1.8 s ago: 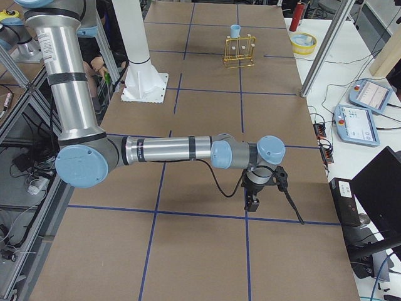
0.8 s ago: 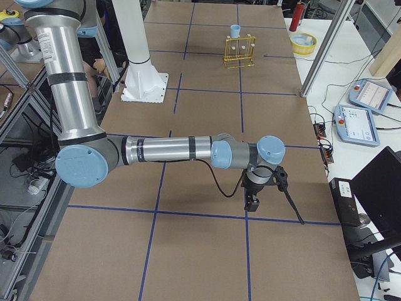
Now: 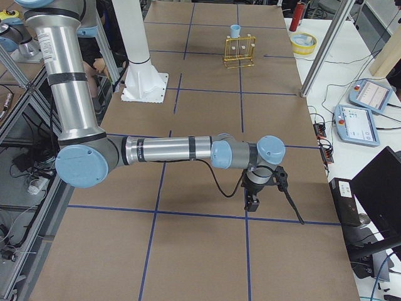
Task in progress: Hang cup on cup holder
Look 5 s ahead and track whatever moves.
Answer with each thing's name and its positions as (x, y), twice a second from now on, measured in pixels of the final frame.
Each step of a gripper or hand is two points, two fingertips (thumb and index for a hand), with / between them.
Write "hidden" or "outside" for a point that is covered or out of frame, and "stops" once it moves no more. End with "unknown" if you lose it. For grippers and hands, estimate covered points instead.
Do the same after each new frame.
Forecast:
person's hand: (101, 67)/(97, 71) (101, 67)/(97, 71) (101, 65)/(97, 69) (99, 58)/(96, 61) (98, 55)/(95, 58) (98, 55)/(95, 57) (99, 56)/(96, 59) (100, 58)/(98, 61) stops
robot's left gripper: outside outside outside outside outside/(240, 3) (240, 4)/(239, 11) (234, 10)/(234, 16) (231, 14)/(231, 20) (230, 20)/(230, 25) (230, 23)/(230, 29) (230, 26)/(230, 32)

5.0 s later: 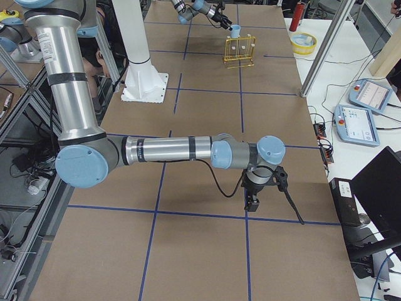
light blue cup: (235, 31) (235, 31) (235, 31) (235, 31) (235, 31) (236, 31) (237, 31) (238, 29) (239, 27) (240, 24) (240, 17)
robot's left gripper: (230, 27)/(230, 32) (230, 30)/(230, 36) (229, 34)/(229, 40) (231, 32)/(231, 38) (234, 32)/(234, 38) (235, 34)/(236, 40) (236, 35)/(236, 40) (235, 36)/(236, 41) (236, 36)/(237, 40) (240, 30)/(239, 35) (240, 23)/(238, 29)

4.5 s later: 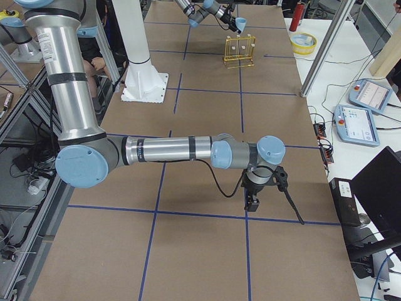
light blue cup: (240, 24) (240, 18) (240, 11) (238, 6) (234, 6) (230, 6) (227, 8) (225, 10) (224, 13) (224, 17) (225, 22)
robot's left gripper: (240, 31)/(239, 35) (240, 23)/(238, 29) (242, 13)/(238, 21) (244, 4)/(241, 14) outside/(238, 8) outside/(233, 5) (229, 3)/(229, 7) (228, 6)/(227, 11) (227, 6)/(227, 12) (227, 11)/(227, 15) (229, 19)/(228, 21)

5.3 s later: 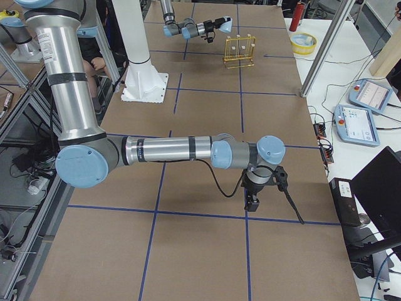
light blue cup: (226, 25) (226, 28) (227, 32) (227, 34) (228, 35) (228, 38) (228, 41) stops
robot's left gripper: (229, 21)/(229, 24) (230, 25)/(229, 28) (231, 28)/(230, 30) (232, 31)/(231, 33) (231, 31)/(230, 34) (231, 28)/(230, 32) (229, 13)/(228, 21) (227, 8)/(226, 21) (226, 12)/(224, 25) (225, 20)/(223, 27) (223, 23)/(222, 25)

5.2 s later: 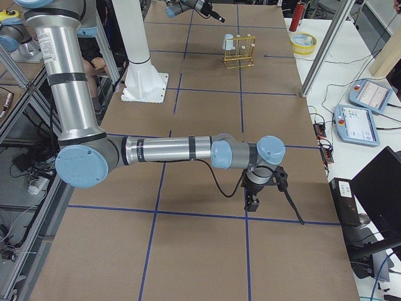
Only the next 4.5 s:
person's hand: (101, 65)/(96, 70) (101, 65)/(96, 69) (101, 65)/(96, 69) (101, 65)/(96, 69) (101, 65)/(96, 68) (102, 64)/(97, 67) (102, 62)/(99, 66) stops
robot's left gripper: (223, 24)/(223, 24) (217, 25)/(218, 26) (216, 23)/(216, 26) (219, 18)/(217, 22) (233, 2)/(230, 8) outside/(228, 2) outside stops

